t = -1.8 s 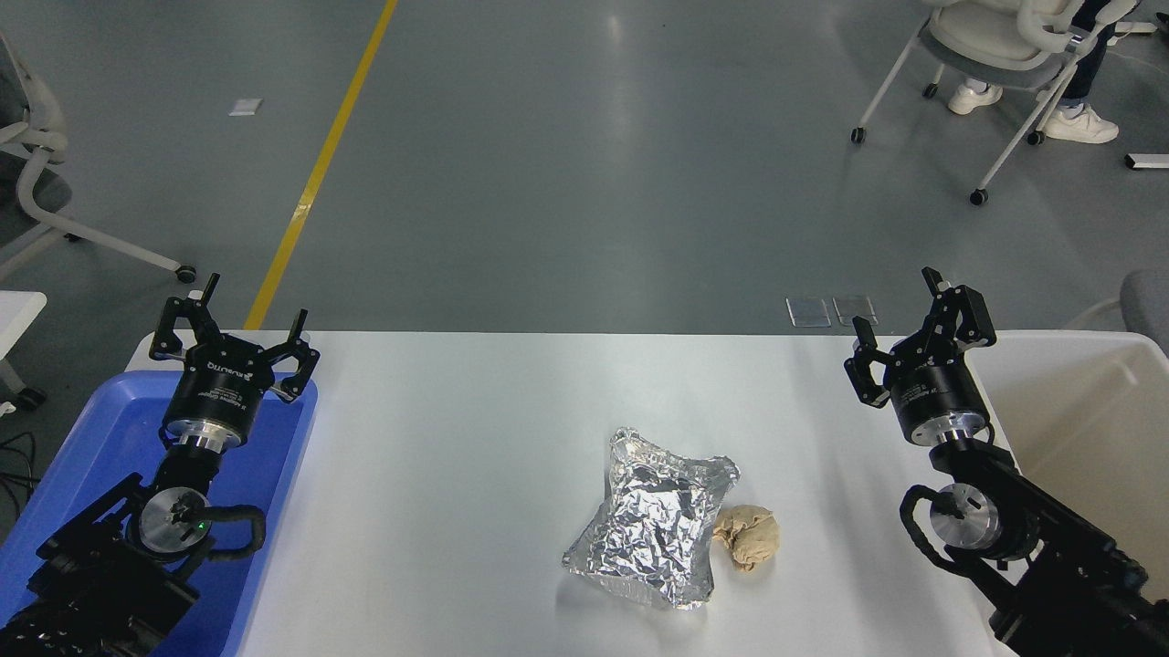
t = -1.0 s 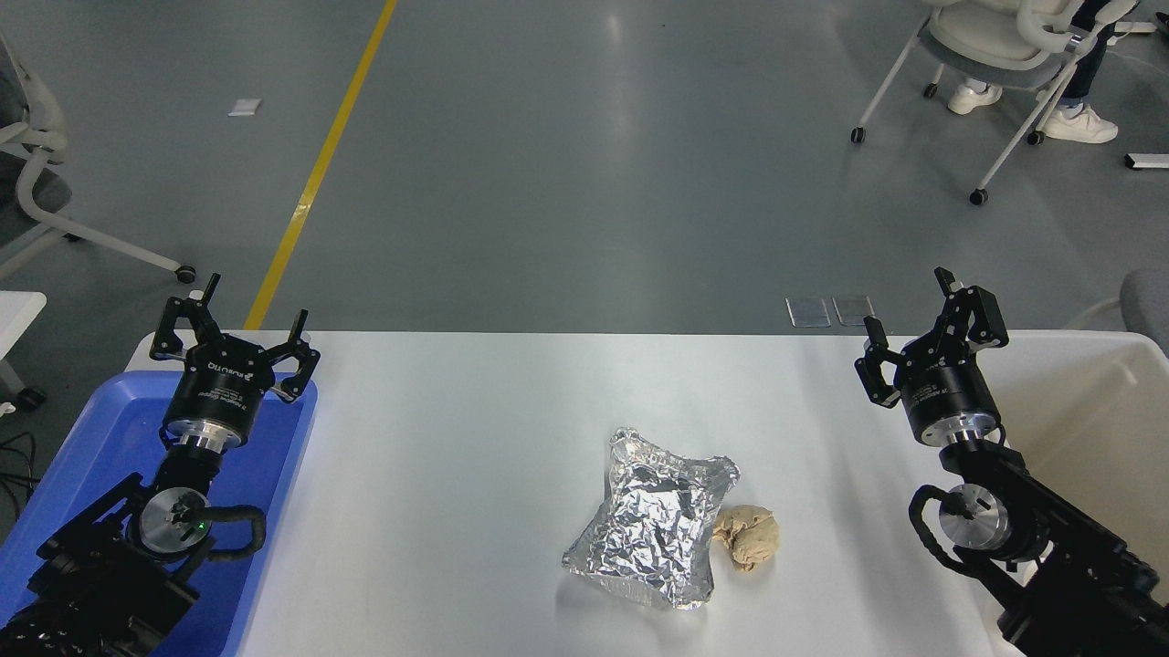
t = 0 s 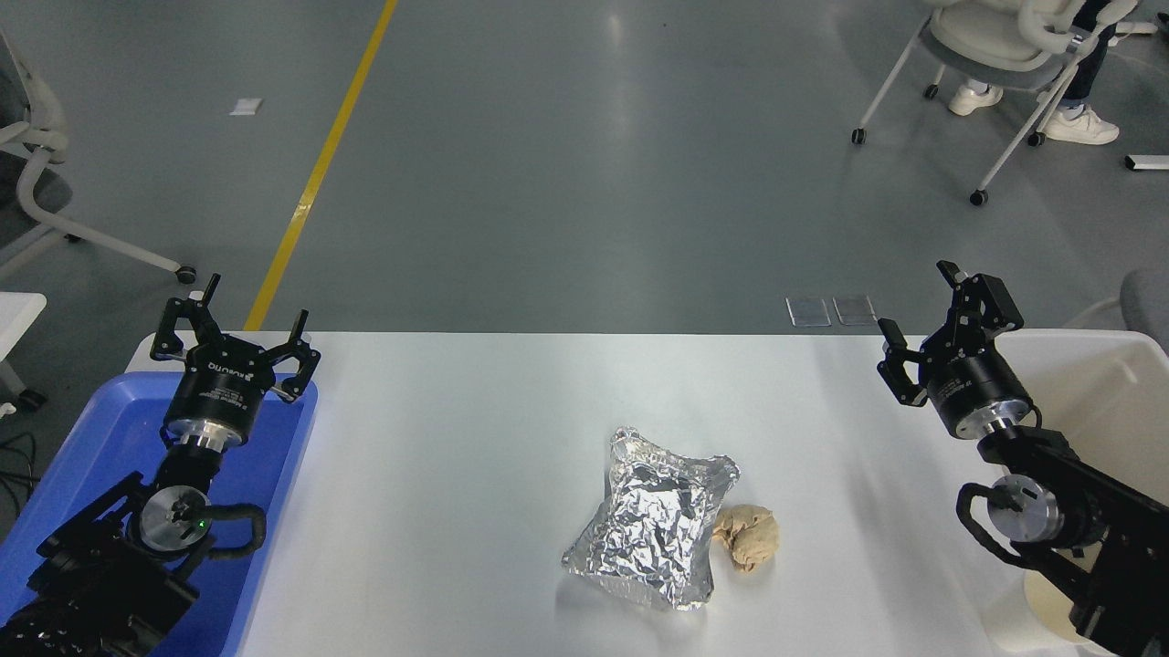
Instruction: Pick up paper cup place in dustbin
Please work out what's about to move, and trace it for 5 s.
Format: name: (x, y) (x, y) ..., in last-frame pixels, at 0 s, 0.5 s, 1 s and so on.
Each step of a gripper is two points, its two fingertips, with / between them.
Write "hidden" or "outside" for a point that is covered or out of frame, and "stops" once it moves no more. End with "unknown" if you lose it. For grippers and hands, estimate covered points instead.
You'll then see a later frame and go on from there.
robot's right gripper: (932, 262)/(878, 316) (948, 271)/(940, 335) (949, 281)/(984, 343) (903, 269)/(990, 298) (889, 314)/(991, 323) (923, 318)/(1032, 332) (1009, 333)/(1107, 365) (1126, 471)/outside outside (1113, 580)/outside (1080, 596)/outside

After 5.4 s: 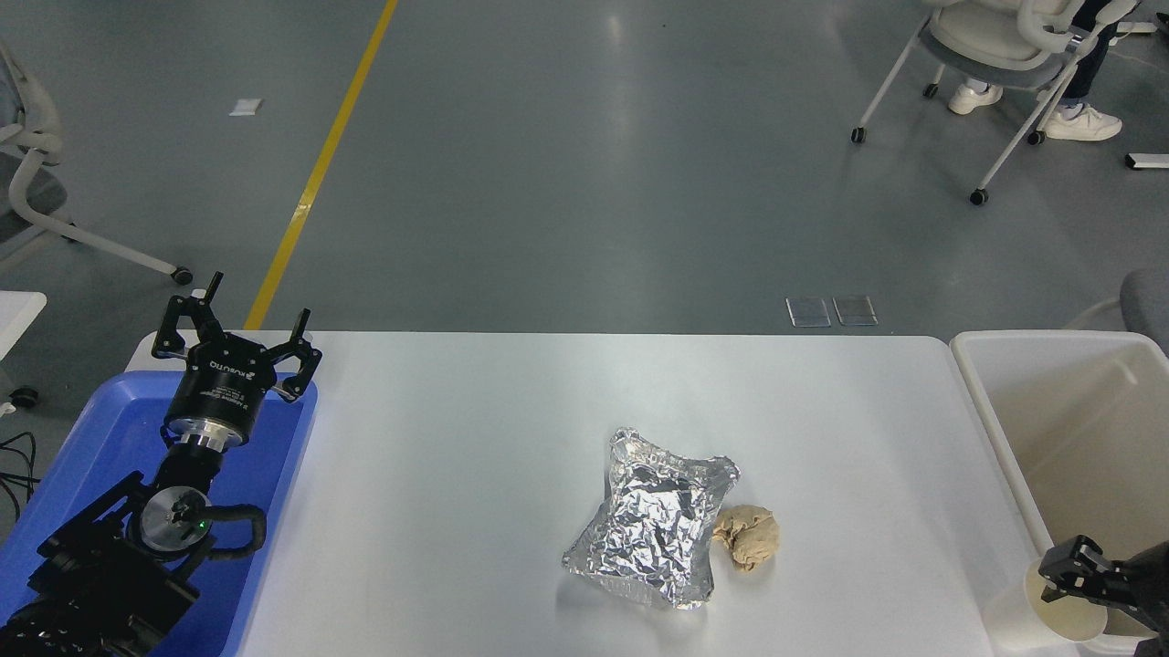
white paper cup: (1045, 606) (1045, 606) (1045, 606) (1045, 606) (1030, 605) (1027, 552) (1045, 460) (1089, 374) (1123, 362) (1143, 391) (1150, 416)
robot's right gripper: (1053, 605)/outside (1061, 616)/(1112, 650) (1070, 630)/(1089, 643) (1076, 638)/(1076, 638) (1069, 642)/(1069, 642) (1055, 596)/(1055, 596) (1108, 481)/(1108, 481) (1153, 401)/(1153, 401) outside outside outside

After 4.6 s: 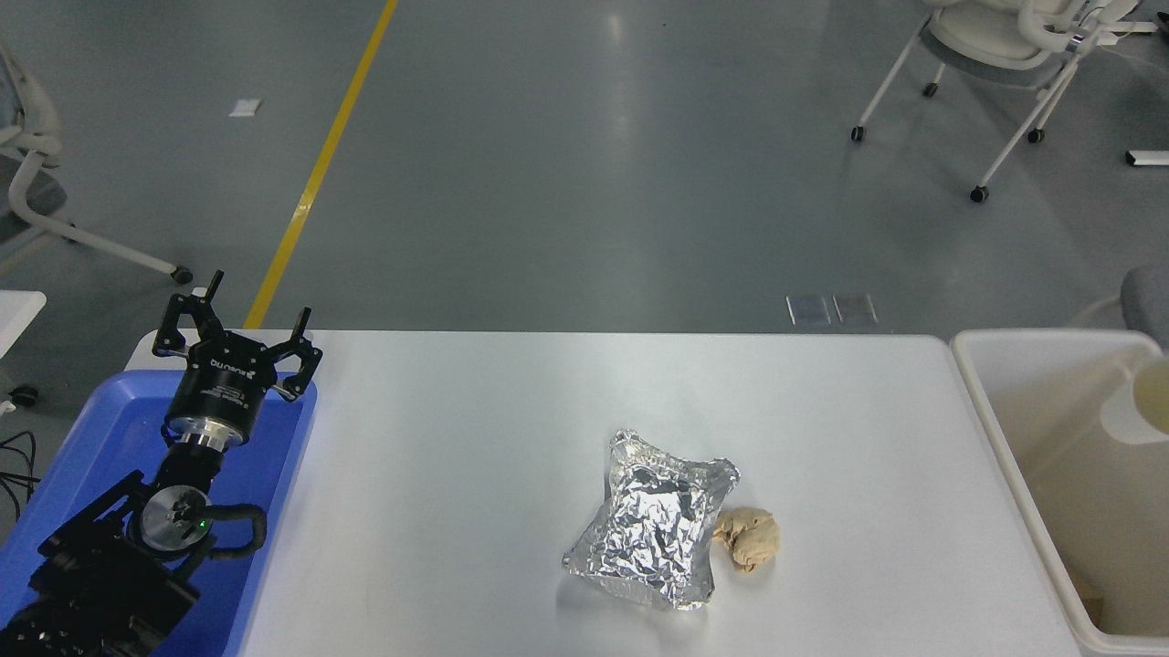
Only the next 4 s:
white paper cup: (1147, 401) (1151, 421) (1151, 422) (1162, 447) hidden hidden hidden hidden hidden
robot's right gripper: outside outside outside outside outside outside (1112, 418)/outside (996, 367)/(1087, 406) (877, 305)/(975, 324)

